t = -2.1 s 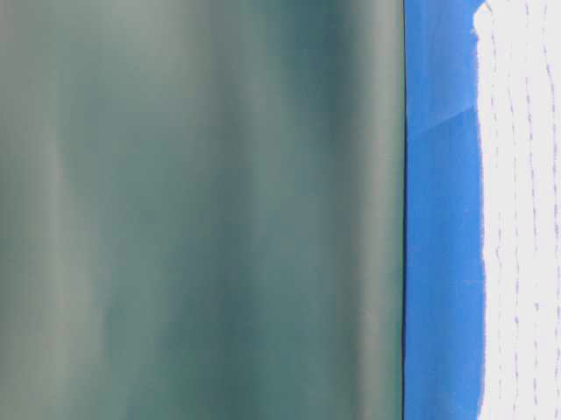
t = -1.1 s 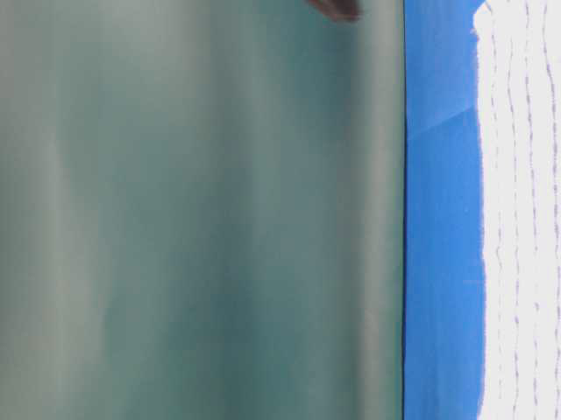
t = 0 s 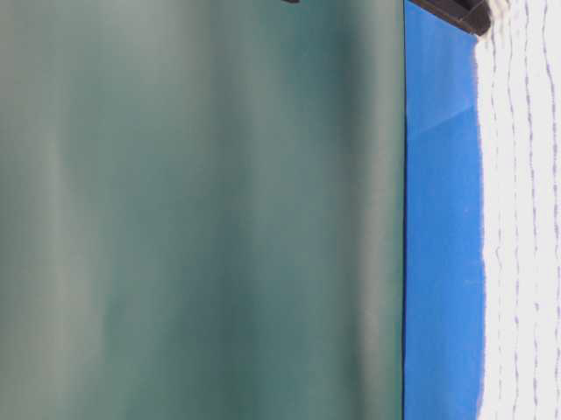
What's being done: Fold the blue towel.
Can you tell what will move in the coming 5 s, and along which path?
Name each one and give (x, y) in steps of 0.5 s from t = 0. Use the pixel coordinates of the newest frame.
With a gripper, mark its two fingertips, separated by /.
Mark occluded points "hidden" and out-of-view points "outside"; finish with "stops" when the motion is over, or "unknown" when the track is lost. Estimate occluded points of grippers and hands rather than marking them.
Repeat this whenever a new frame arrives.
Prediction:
white towel with blue stripes: (524, 210) (522, 210) (516, 212) (506, 213) (514, 212) (534, 210) (547, 146) (557, 68) (559, 52) stops
left gripper: outside (478, 418)/(478, 418) (436, 417)/(436, 417) outside outside outside outside outside outside outside outside
right gripper: (486, 31)/(483, 32) (485, 34)/(481, 36) (460, 36)/(457, 38) (446, 22)/(442, 24) outside outside outside outside outside outside outside

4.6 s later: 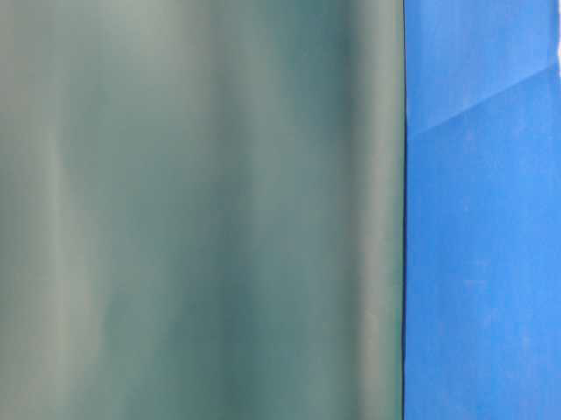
white towel with blue stripes: (559, 52) (559, 47) (559, 47) (539, 114) (505, 213) (492, 159) (480, 105) (486, 103) (496, 114) (506, 125) (505, 146)
left gripper: outside outside outside outside outside outside (424, 33)/(419, 31) (441, 46)/(436, 44) (462, 63)/(456, 60) (483, 79)/(476, 76) (513, 122)/(505, 118)
right gripper: outside outside outside outside outside outside (338, 126)/(335, 129) (346, 138)/(342, 140) (355, 152)/(352, 155) (365, 167)/(361, 169) (381, 194)/(377, 197)

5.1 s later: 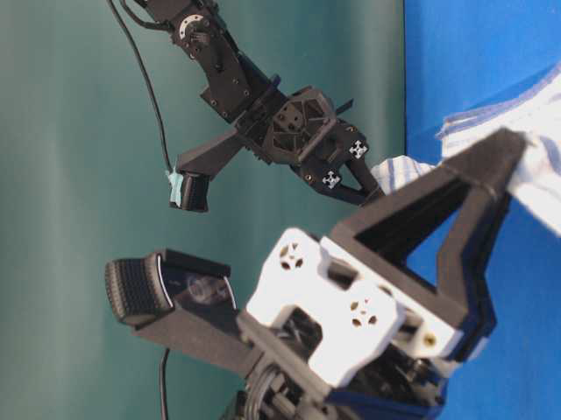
white towel with blue stripes: (504, 153) (502, 175) (501, 186) (501, 186) (501, 186) (501, 186) (501, 186) (498, 187) (494, 185) (484, 184) (471, 182)
left gripper: (522, 136)/(514, 132) (543, 232)/(510, 236) (504, 315)/(486, 297) (392, 262)/(385, 257) (379, 249)/(372, 244) (412, 230)/(405, 226) (456, 229)/(453, 225) (449, 232)/(446, 229) (442, 232)/(439, 229) (422, 229)/(419, 226) (393, 226)/(389, 222)
right gripper: (386, 203)/(382, 206) (390, 209)/(385, 213) (373, 189)/(368, 194) (377, 117)/(371, 123) (384, 122)/(378, 127) (429, 143)/(424, 148) (458, 149)/(453, 153) (450, 147)/(446, 152) (437, 143)/(433, 148) (419, 139)/(415, 144) (404, 120)/(398, 126)

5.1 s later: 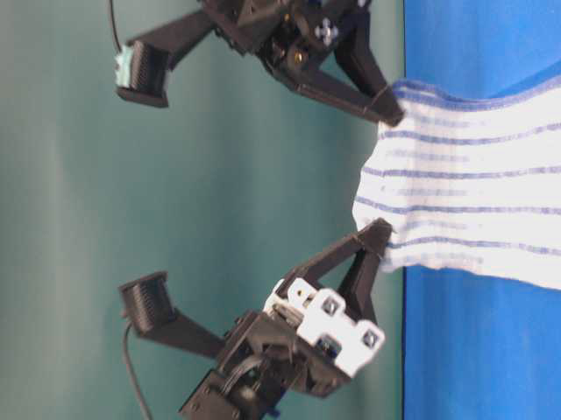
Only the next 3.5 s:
white towel with blue stripes: (470, 182) (491, 177) (523, 175) (536, 181) (536, 186) stops
left gripper: (390, 226)/(386, 221) (464, 243)/(457, 237) (537, 255)/(530, 248) (559, 274)/(557, 249) (527, 340)/(522, 273) (387, 374)/(377, 354) outside outside
right gripper: (402, 118)/(396, 123) (457, 86)/(450, 94) (530, 65)/(523, 74) (559, 47)/(555, 66) (524, 12)/(520, 59) (373, 5)/(362, 17) outside outside

